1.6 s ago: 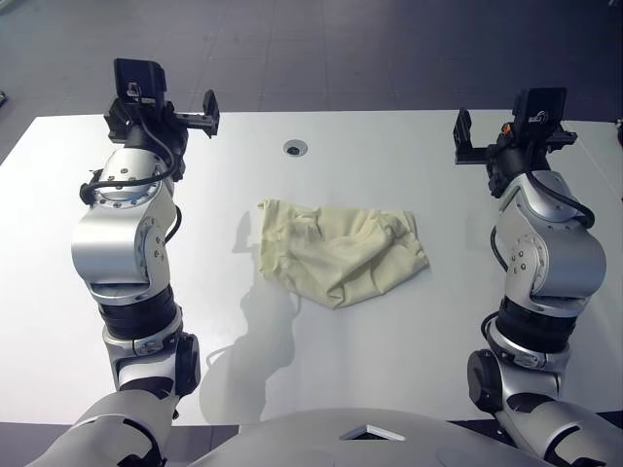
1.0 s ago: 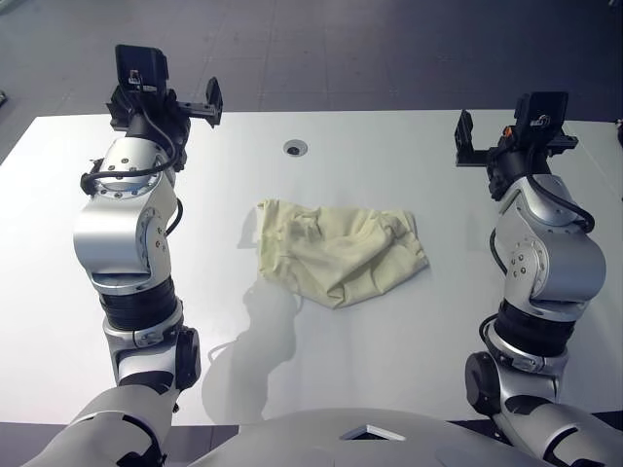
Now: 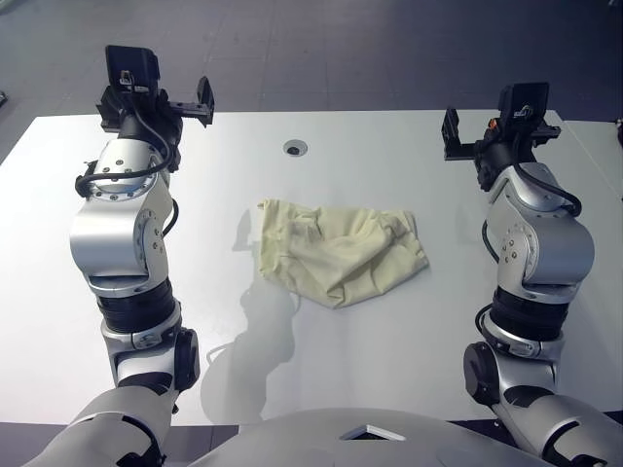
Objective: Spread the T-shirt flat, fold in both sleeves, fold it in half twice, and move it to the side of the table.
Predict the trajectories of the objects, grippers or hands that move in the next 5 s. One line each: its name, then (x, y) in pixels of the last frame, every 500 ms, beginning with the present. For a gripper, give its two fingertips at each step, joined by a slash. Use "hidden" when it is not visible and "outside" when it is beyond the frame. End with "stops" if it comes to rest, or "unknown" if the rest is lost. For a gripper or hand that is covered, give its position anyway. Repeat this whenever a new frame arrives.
pale yellow T-shirt: (338, 250) (338, 250) (338, 250) (338, 250) (338, 250) (338, 250) (338, 250) (338, 250) (338, 250) (339, 246) (335, 197)
left gripper: (204, 79)/(113, 82) (239, 132)/(179, 123) (274, 185)/(245, 164) (309, 237)/(311, 205) (309, 239)/(308, 226) (302, 239)/(301, 232) (303, 246)/(301, 240) (306, 256)/(304, 250) (309, 267)/(308, 260) (296, 229)/(294, 223) (288, 207)/(286, 200)
right gripper: (451, 109)/(535, 102) (454, 106)/(539, 100) (457, 102)/(542, 98) (459, 99)/(545, 96) (459, 101)/(545, 98) (447, 109)/(534, 94) (425, 148)/(487, 130) (401, 195)/(431, 177) (377, 242)/(375, 223) (380, 203)/(381, 191) (383, 180)/(386, 171)

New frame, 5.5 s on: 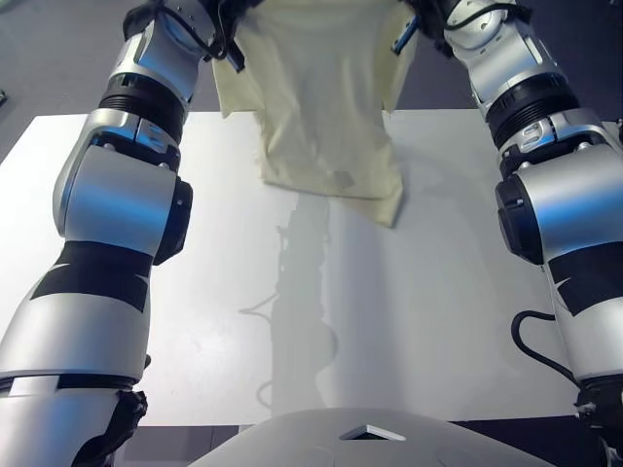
pale yellow T-shirt: (323, 82) (329, 48) (331, 44) (333, 82) (334, 178) (334, 271) (335, 334) (335, 333) (336, 332) (341, 326) (351, 318)
left gripper: outside outside outside outside outside (279, 339)/(280, 328) (274, 370)/(282, 346) (302, 241)/(299, 200) (323, 277)/(322, 227) (334, 266)/(326, 213) (337, 223)/(317, 171)
right gripper: outside outside outside outside outside (428, 334)/(425, 321) (436, 368)/(426, 347) (405, 249)/(404, 212) (408, 246)/(405, 197) (411, 226)/(411, 171) (416, 195)/(419, 139)

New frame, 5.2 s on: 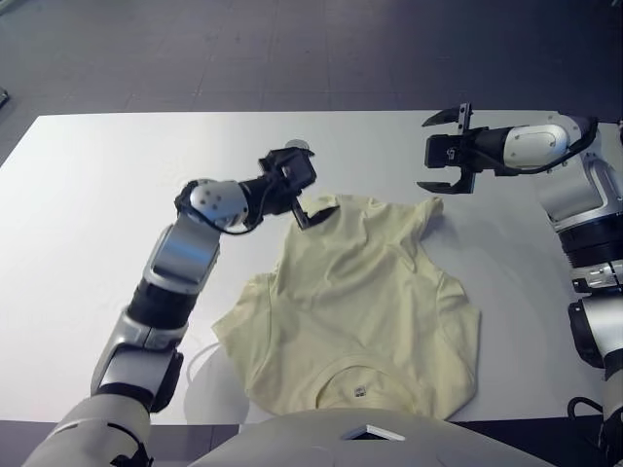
pale yellow T-shirt: (354, 314) (354, 314) (354, 314) (354, 314) (354, 311) (349, 300) (346, 307) (343, 317) stops
left gripper: (339, 206)/(313, 154) (310, 188)/(275, 168) (309, 199)/(284, 207) (321, 200)/(298, 211) (317, 194)/(307, 200) (311, 190)/(304, 194) (311, 195)/(297, 191) (320, 201)/(295, 182) (318, 210)/(290, 182) (315, 221)/(290, 193) (320, 216)/(297, 193)
right gripper: (418, 183)/(422, 125) (391, 169)/(421, 141) (394, 195)/(426, 206) (395, 199)/(423, 211) (392, 191)/(404, 196) (372, 164)/(380, 168) (376, 220)/(380, 211) (386, 284)/(385, 261) (378, 293)/(379, 251) (371, 248)/(386, 215) (367, 228)/(389, 199)

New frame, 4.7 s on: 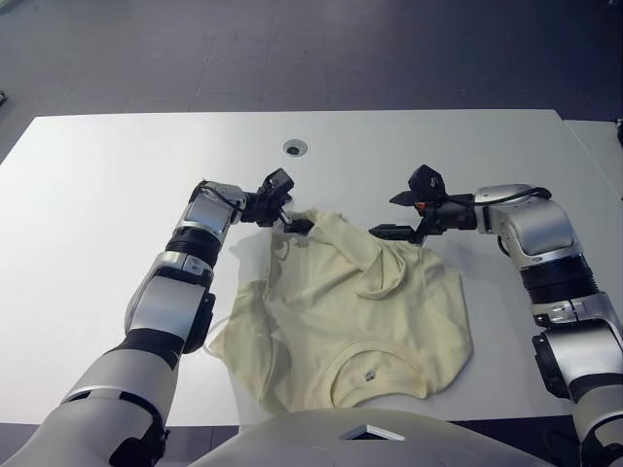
pale yellow T-shirt: (342, 319) (342, 319) (342, 318) (337, 303) (328, 280) (325, 276) (326, 276) (327, 276) (334, 281) (337, 272) (337, 272)
left gripper: (313, 225)/(290, 197) (325, 210)/(302, 190) (320, 214)/(310, 204) (305, 189)/(299, 185) (287, 157)/(280, 156) (285, 174)/(273, 166) (300, 224)/(278, 197) (314, 266)/(285, 223) (319, 275)/(296, 229) (320, 268)/(299, 221) (315, 259)/(287, 211)
right gripper: (369, 231)/(389, 200) (366, 226)/(388, 197) (366, 224)/(389, 197) (365, 223)/(389, 197) (359, 223)/(381, 190) (351, 230)/(364, 190) (351, 241)/(356, 214) (354, 241)/(353, 227) (365, 198)/(369, 193) (398, 167)/(406, 164) (410, 154)/(461, 131)

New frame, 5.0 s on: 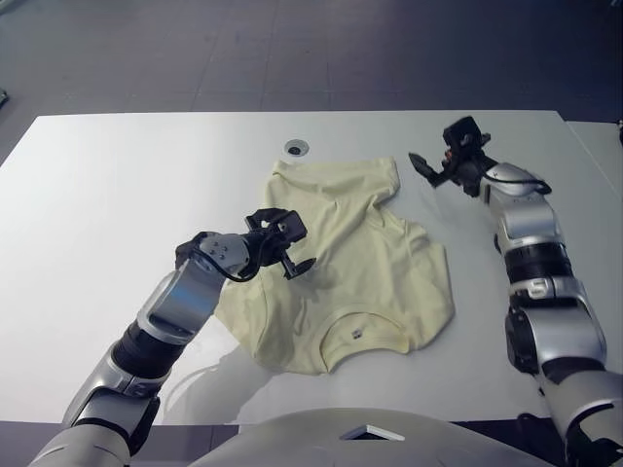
pale yellow T-shirt: (337, 272) (337, 272) (338, 272) (349, 290) (349, 298) (349, 298) (349, 303) stops
left gripper: (315, 259)/(287, 211) (251, 284)/(209, 240) (240, 295)/(205, 248) (234, 303)/(200, 253) (232, 286)/(190, 232) (284, 197)/(243, 159) (291, 195)/(252, 161) (261, 171)/(214, 156) (277, 190)/(234, 160) (290, 195)/(252, 159) (284, 189)/(251, 152)
right gripper: (410, 154)/(461, 131) (420, 245)/(457, 210) (425, 243)/(459, 204) (458, 317)/(462, 263) (448, 281)/(458, 228) (379, 233)/(404, 192) (368, 243)/(392, 202) (369, 247)/(392, 205) stops

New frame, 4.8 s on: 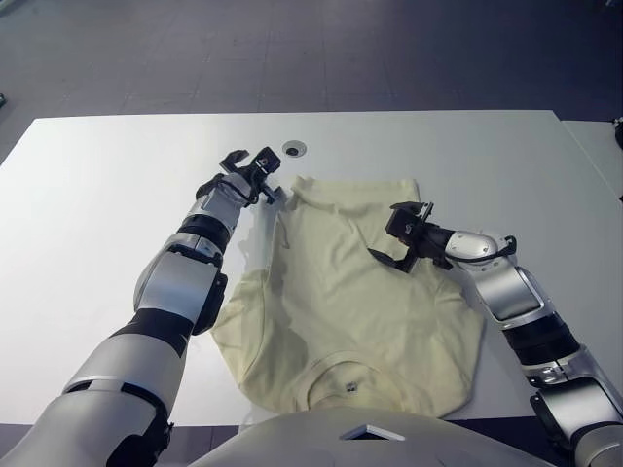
pale yellow T-shirt: (349, 306) (349, 306) (349, 306) (349, 301) (335, 289) (329, 278) (326, 273) (326, 273) (327, 273) (319, 273) (304, 273)
left gripper: (280, 189)/(247, 152) (291, 190)/(256, 151) (301, 191)/(264, 151) (308, 203)/(272, 164) (277, 192)/(240, 157) (246, 175)/(190, 150) (213, 241)/(165, 236) (208, 281)/(180, 285) (215, 281)/(199, 298) (207, 274)/(197, 295) (195, 256)/(187, 269)
right gripper: (368, 249)/(390, 206) (369, 249)/(392, 207) (370, 249)/(393, 207) (370, 249)/(393, 207) (367, 246)/(390, 204) (380, 193)/(422, 161) (462, 215)/(496, 226) (506, 235)/(526, 274) (494, 227)/(511, 265) (502, 229)/(519, 269) (524, 235)/(541, 280)

